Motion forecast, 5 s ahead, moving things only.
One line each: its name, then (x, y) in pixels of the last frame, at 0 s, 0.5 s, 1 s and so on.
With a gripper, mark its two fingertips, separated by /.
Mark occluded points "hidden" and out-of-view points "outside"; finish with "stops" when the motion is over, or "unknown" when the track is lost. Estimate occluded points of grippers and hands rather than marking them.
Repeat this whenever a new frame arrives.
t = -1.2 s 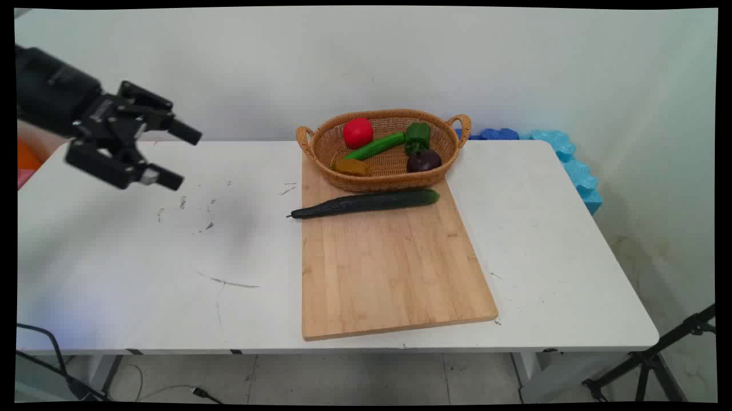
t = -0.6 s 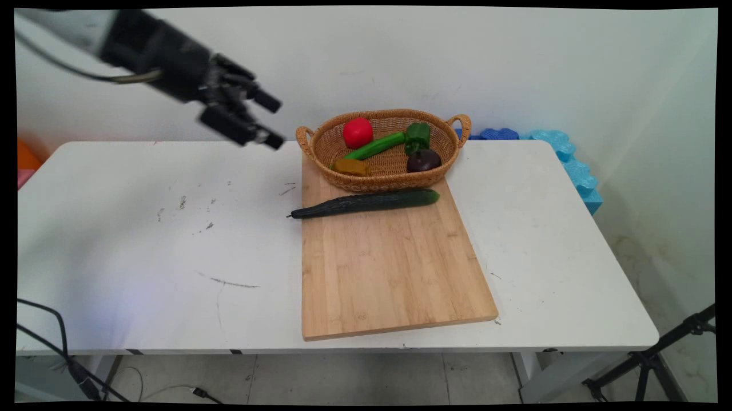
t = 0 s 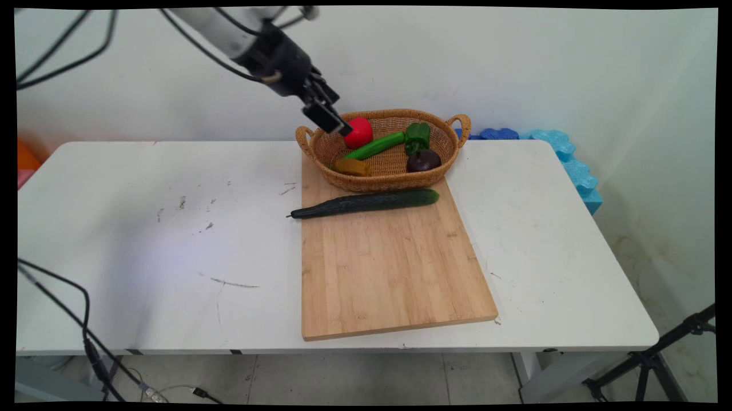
brown potato: (351, 169) (351, 169) (351, 169) (351, 169) (351, 169) (351, 167) (353, 161) (368, 141) (375, 143) (382, 181) (398, 208)
black two-finger gripper: (349, 131)/(336, 100) (357, 148)/(347, 118) (364, 164)/(356, 135) (366, 176)/(360, 147) (366, 179)/(360, 155) (364, 177)/(361, 160) (367, 170)/(363, 155) (383, 144)/(378, 131) (395, 144)/(389, 131) (404, 181)/(398, 167) (417, 211)/(412, 196)

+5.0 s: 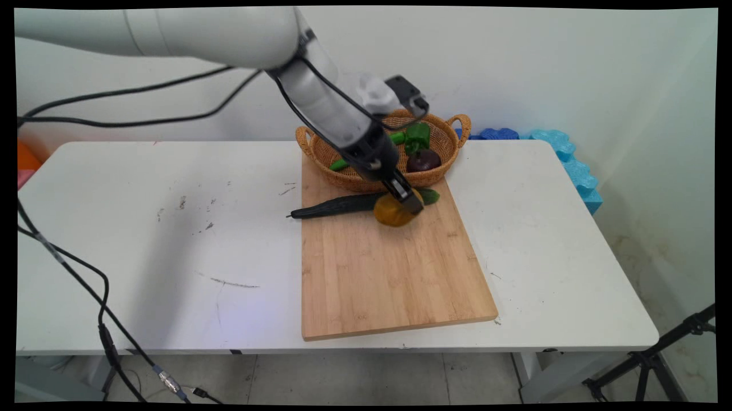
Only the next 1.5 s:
brown potato: (398, 208) (409, 221) (420, 235) (428, 244)
black two-finger gripper: (417, 211)/(412, 196) (427, 224)/(421, 210) (437, 238)/(431, 223) (444, 247)/(437, 232)

